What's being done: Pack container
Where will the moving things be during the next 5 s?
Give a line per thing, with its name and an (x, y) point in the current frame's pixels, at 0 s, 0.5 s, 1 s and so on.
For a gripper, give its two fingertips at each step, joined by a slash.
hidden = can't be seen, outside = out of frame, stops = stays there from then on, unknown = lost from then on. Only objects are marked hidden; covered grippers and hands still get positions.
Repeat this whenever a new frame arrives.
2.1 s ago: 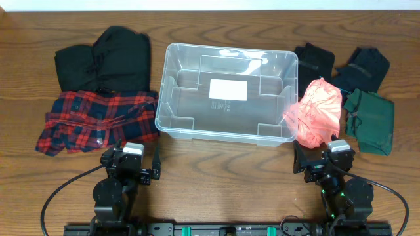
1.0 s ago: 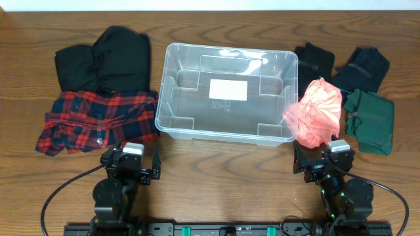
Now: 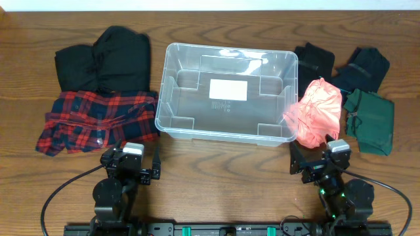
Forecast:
green folded garment: (371, 121) (371, 121) (371, 121) (371, 121) (371, 121) (368, 120) (354, 101) (325, 79) (288, 90) (250, 101) (255, 106)
robot's right gripper: (292, 142)/(324, 136) (305, 129)/(339, 128) (330, 80)/(366, 89) (398, 93)/outside (381, 118)/(399, 139) (380, 128)/(382, 130) (372, 103)/(373, 105) (312, 56)/(313, 56) (257, 67)/(258, 67) (254, 94)/(259, 97) (306, 71)/(324, 82)

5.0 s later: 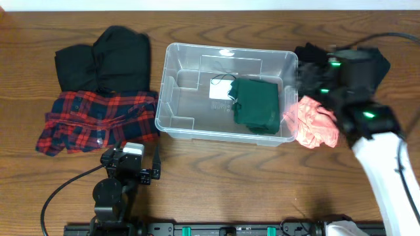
pink garment: (317, 114) (317, 114) (314, 99) (311, 84) (273, 72) (202, 81) (198, 97) stops
robot's right gripper: (306, 71)/(324, 82) (343, 97)/(366, 117) (322, 107)/(331, 114) (334, 98)/(336, 99) (278, 66)/(279, 66) (203, 74)/(204, 75) (207, 93)/(218, 96) (285, 72)/(302, 78) (365, 88)/(384, 105) (372, 90)/(385, 109) (364, 79)/(373, 94)

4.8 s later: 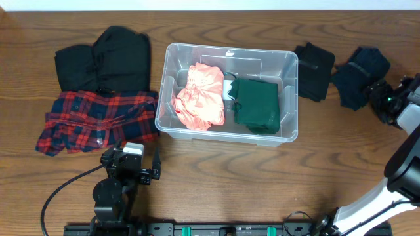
navy folded garment: (361, 77) (358, 75) (334, 67) (304, 66) (267, 76) (230, 86) (215, 90) stops
robot's right gripper: (366, 84)/(376, 102) (358, 87)/(359, 88) (362, 72)/(363, 72) (275, 73)/(275, 73) (222, 82)/(223, 82) (232, 97)/(247, 99) (291, 66)/(315, 75) (339, 70)/(354, 86) (320, 71)/(330, 84) (318, 83)/(319, 85) (338, 71)/(340, 72)

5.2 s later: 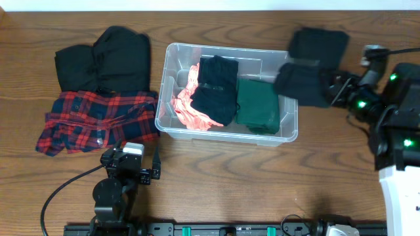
pink garment: (199, 97) (199, 97) (199, 97) (199, 97) (199, 97) (199, 97) (201, 100) (203, 106) stops
navy folded garment: (215, 90) (215, 90) (216, 91) (216, 91) (216, 91) (216, 92) (217, 95) (219, 100) stops
small black folded garment: (311, 68) (255, 90) (256, 96) (258, 103) (259, 108) (259, 108) (261, 110) (264, 113) (263, 112) (264, 109) (266, 105)
robot's right gripper: (321, 73)/(322, 74) (264, 91)/(265, 91) (276, 87)/(289, 89) (265, 93)/(266, 93) (260, 109)/(260, 109) (221, 59)/(221, 59) (212, 80)/(212, 80) (227, 77)/(227, 77) (252, 123)/(252, 123) (246, 93)/(271, 90) (338, 70)/(378, 84)

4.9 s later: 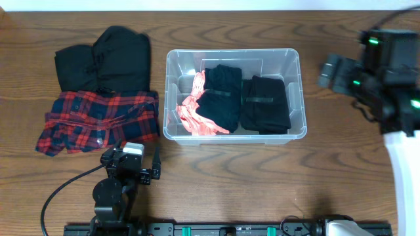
red plaid garment: (100, 121) (100, 121) (100, 121) (100, 121) (100, 121) (100, 121) (101, 121) (102, 118) (91, 111) (104, 88) (153, 74)
robot's left gripper: (122, 139)/(156, 146) (122, 139)/(156, 146) (125, 138)/(159, 146) (122, 124)/(157, 127) (69, 123)/(102, 101) (40, 160)/(52, 127) (63, 154)/(69, 127) (74, 135)/(78, 118) (77, 125)/(78, 120) (82, 89)/(85, 86) (162, 64)/(165, 62)
robot's right gripper: (329, 68)/(368, 79) (351, 79)/(392, 95) stops

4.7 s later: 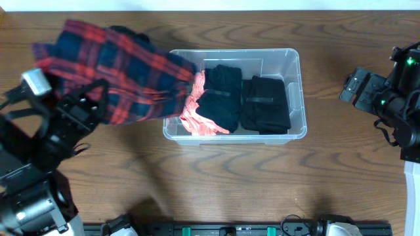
red plaid garment: (115, 74) (178, 74) (240, 73) (236, 84) (226, 90) stops
robot's left gripper: (107, 81)/(109, 79) (207, 58)/(211, 56) (232, 68)/(235, 65) (197, 90)/(214, 78) (110, 82)/(132, 59) (136, 66)/(146, 60) (177, 88)/(192, 89) (180, 93)/(194, 94) (169, 71)/(197, 72) (57, 85)/(82, 63) (54, 105)/(61, 82)

